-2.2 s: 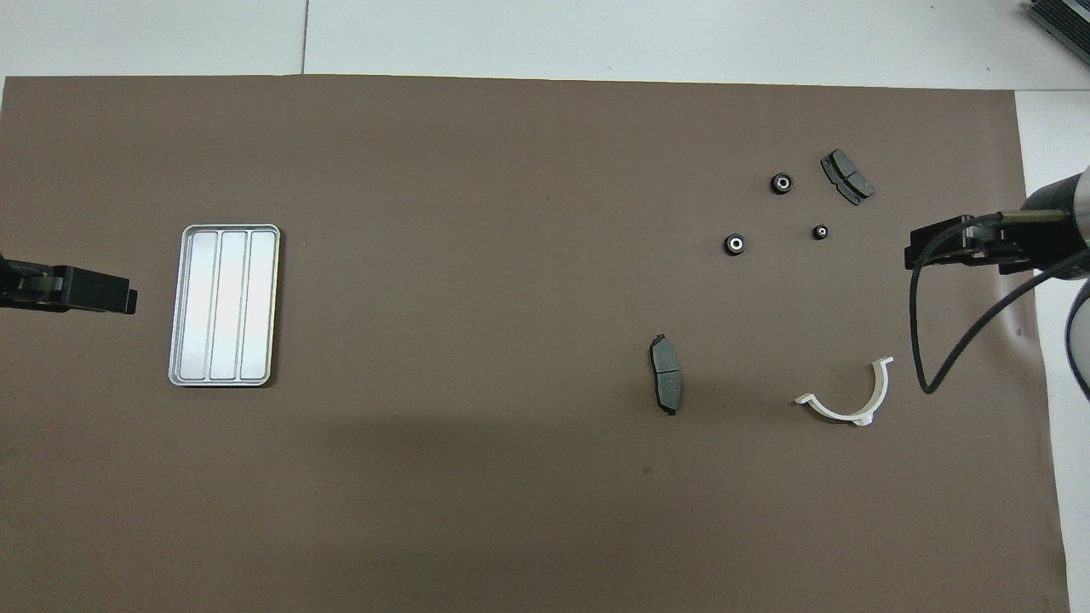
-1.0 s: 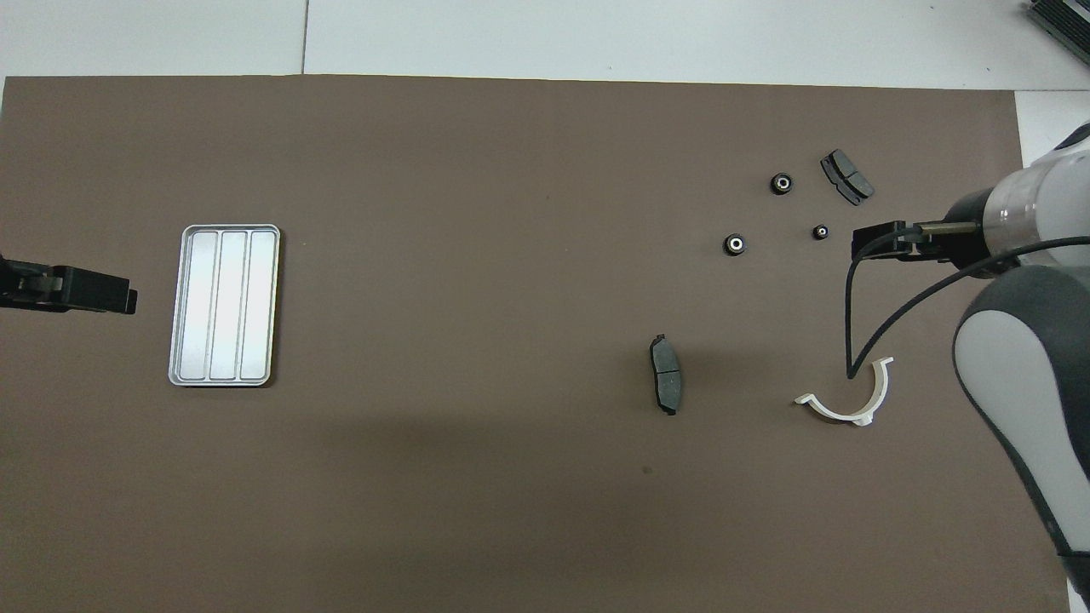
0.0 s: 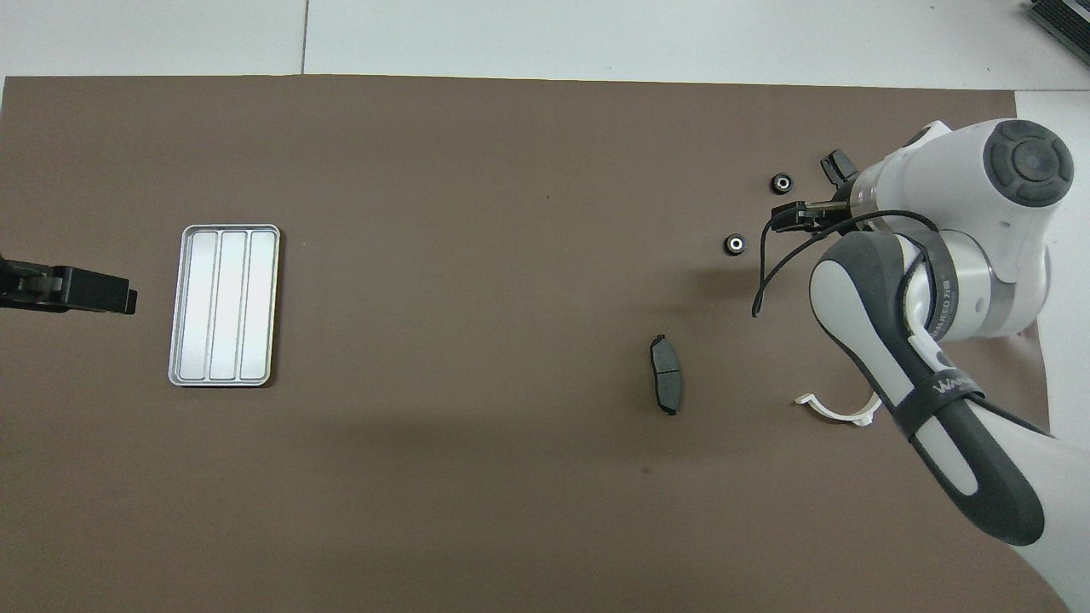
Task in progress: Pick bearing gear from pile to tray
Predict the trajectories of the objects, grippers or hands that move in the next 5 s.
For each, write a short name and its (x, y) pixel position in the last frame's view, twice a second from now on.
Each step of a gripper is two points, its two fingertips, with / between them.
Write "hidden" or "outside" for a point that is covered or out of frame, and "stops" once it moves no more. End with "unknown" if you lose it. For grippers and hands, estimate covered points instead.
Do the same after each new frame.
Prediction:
robot's right gripper: (845, 224)/(781, 223) (845, 223)/(782, 222) (846, 221)/(782, 220) (841, 221)/(778, 220) (818, 221)/(759, 221) (761, 224)/(705, 224) (757, 225)/(710, 226) (751, 232)/(714, 233) (749, 239)/(716, 239) (743, 241)/(722, 240) (736, 223)/(714, 224)

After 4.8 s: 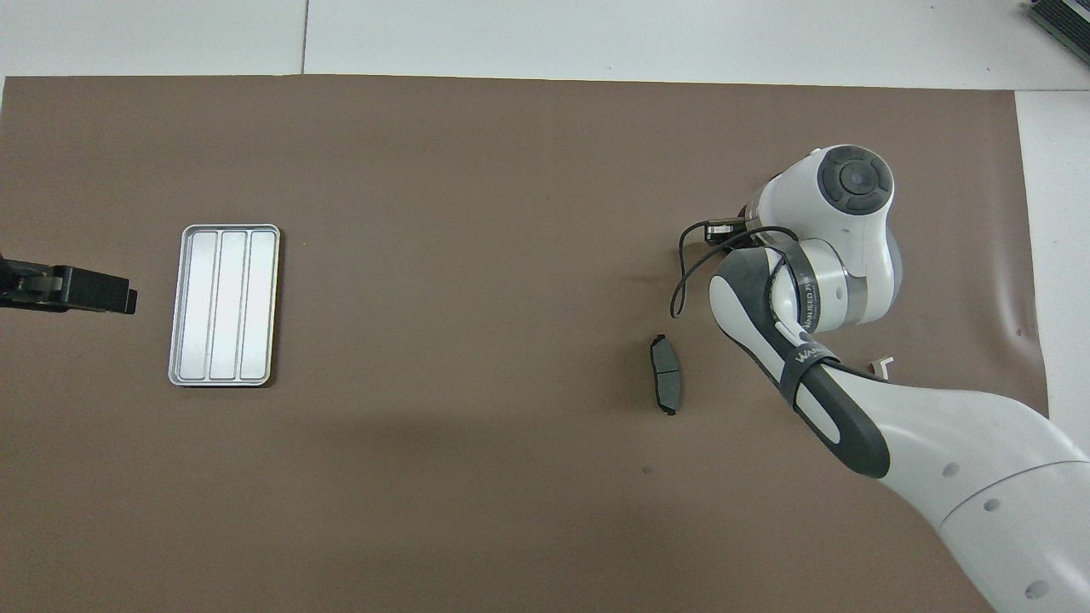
black bearing gear: (734, 245) hidden hidden hidden hidden (455, 283) (455, 283) hidden hidden hidden hidden
robot's left gripper: (125, 300)/(26, 296) (125, 300)/(26, 296) (125, 300)/(26, 296) (125, 300)/(26, 295) (136, 277)/(40, 275) (247, 216)/(172, 231) (427, 245)/(368, 270) (479, 270)/(441, 289) (471, 269)/(440, 284) (469, 273)/(439, 287) (449, 259)/(428, 267)
robot's right gripper: (744, 238)/(722, 237) (674, 208)/(651, 210) (553, 229)/(530, 231) (481, 266)/(458, 269) (477, 269)/(426, 273) (578, 202)/(518, 201) (782, 155)/(723, 158) (826, 168)/(772, 170) (817, 178)/(771, 179) (802, 181)/(767, 182) (793, 184)/(769, 185)

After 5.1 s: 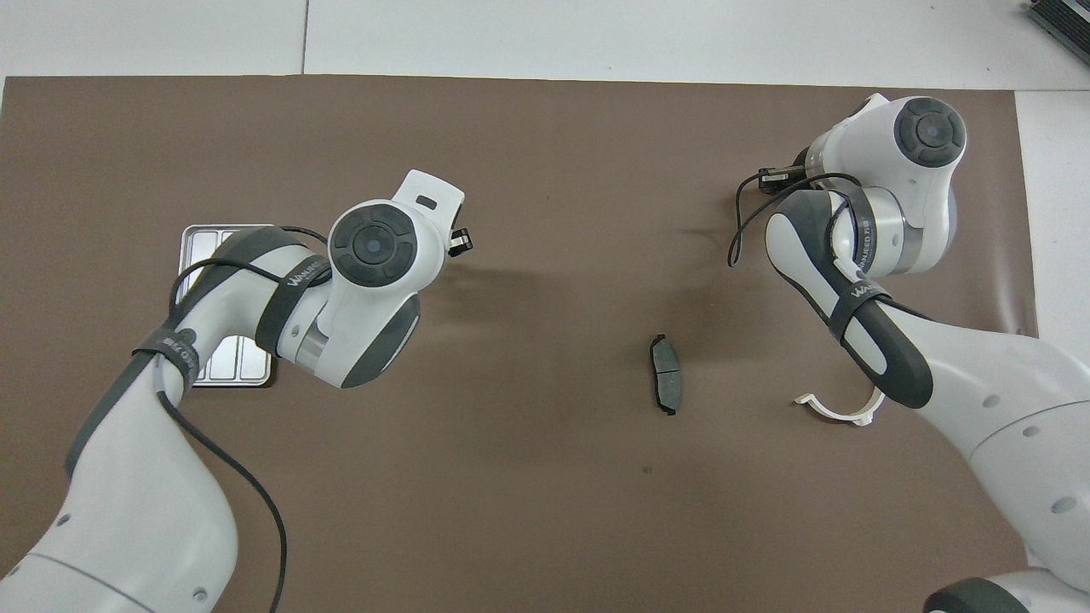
black bearing gear: hidden (272, 232) (208, 287) (235, 319) (240, 324) (240, 324) (240, 324) (240, 324) (240, 324) (240, 324) hidden
robot's left gripper: (436, 251)/(414, 259) (278, 238)/(252, 242) (208, 295)/(185, 297) (240, 315)/(196, 318) (243, 246)/(173, 250) (387, 225)/(323, 240) (498, 228)/(444, 246) (504, 259)/(465, 272) (505, 266)/(472, 276) (493, 257)/(472, 263) (388, 221)/(364, 227)
robot's right gripper: (791, 183)/(770, 185) (752, 175)/(731, 177) (601, 193)/(579, 196) (504, 240)/(481, 242) (520, 247)/(473, 251) (672, 180)/(619, 181) (828, 181)/(781, 180) (833, 220)/(795, 218) (846, 227)/(813, 225) (838, 233)/(812, 231) (831, 233)/(816, 233)

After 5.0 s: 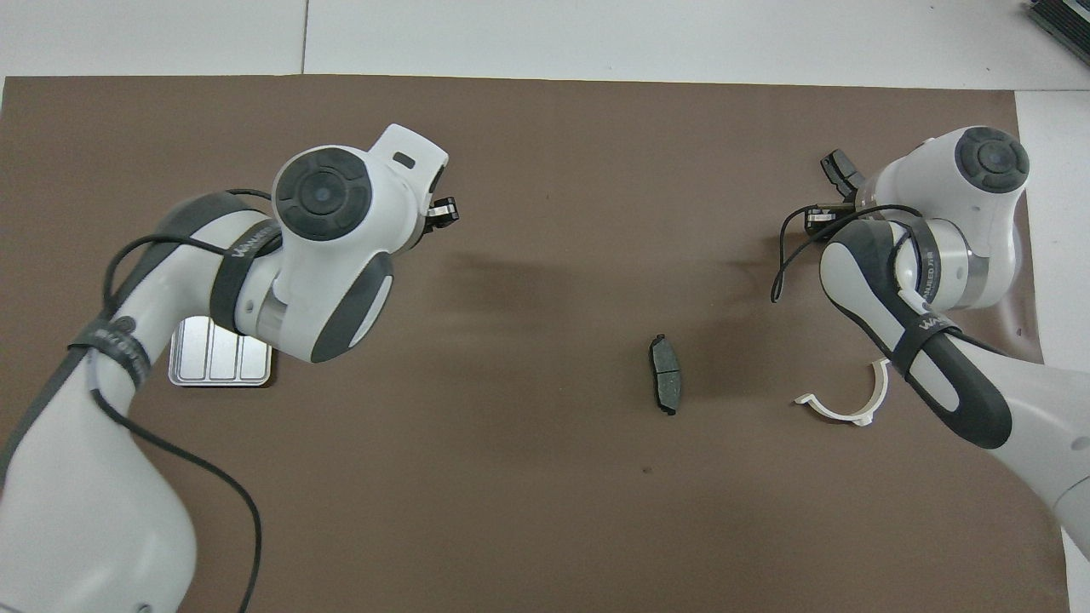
black bearing gear: hidden (319, 242) (190, 319) (199, 332) (203, 334) (203, 334) hidden hidden (203, 334) hidden hidden
small black bearing gear: (819, 232) (819, 232) hidden hidden hidden (462, 289) (462, 289) hidden hidden hidden hidden
robot's left gripper: (385, 221)/(361, 227) (205, 264)/(180, 267) (196, 327)/(172, 330) (199, 333)/(176, 334) (203, 312)/(144, 314) (253, 246)/(183, 250) (438, 250)/(374, 264) (481, 276)/(441, 286) (471, 280)/(440, 288) (462, 278)/(448, 281) (336, 228)/(319, 231)
robot's right gripper: (831, 233)/(816, 233) (807, 213)/(793, 213) (673, 194)/(658, 196) (516, 233)/(500, 238) (481, 269)/(450, 279) (576, 209)/(522, 215) (741, 203)/(672, 200) (931, 241)/(839, 234) (1062, 251)/(975, 251) (1058, 268)/(973, 268) (1064, 277)/(975, 274)

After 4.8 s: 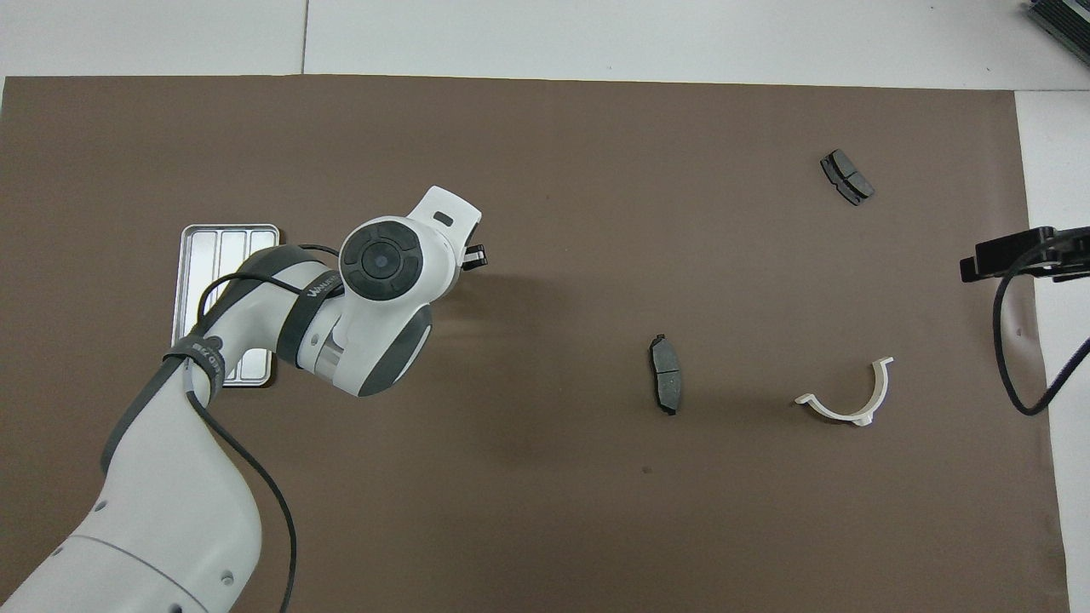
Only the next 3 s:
small black bearing gear: hidden (192, 250) (212, 269) (217, 278) stops
robot's left gripper: (427, 250)/(413, 254) (212, 238)/(196, 239) (208, 270)/(193, 270) (243, 258)/(182, 257) (247, 254)/(174, 245) (164, 256)/(70, 247) (133, 274)/(31, 263)

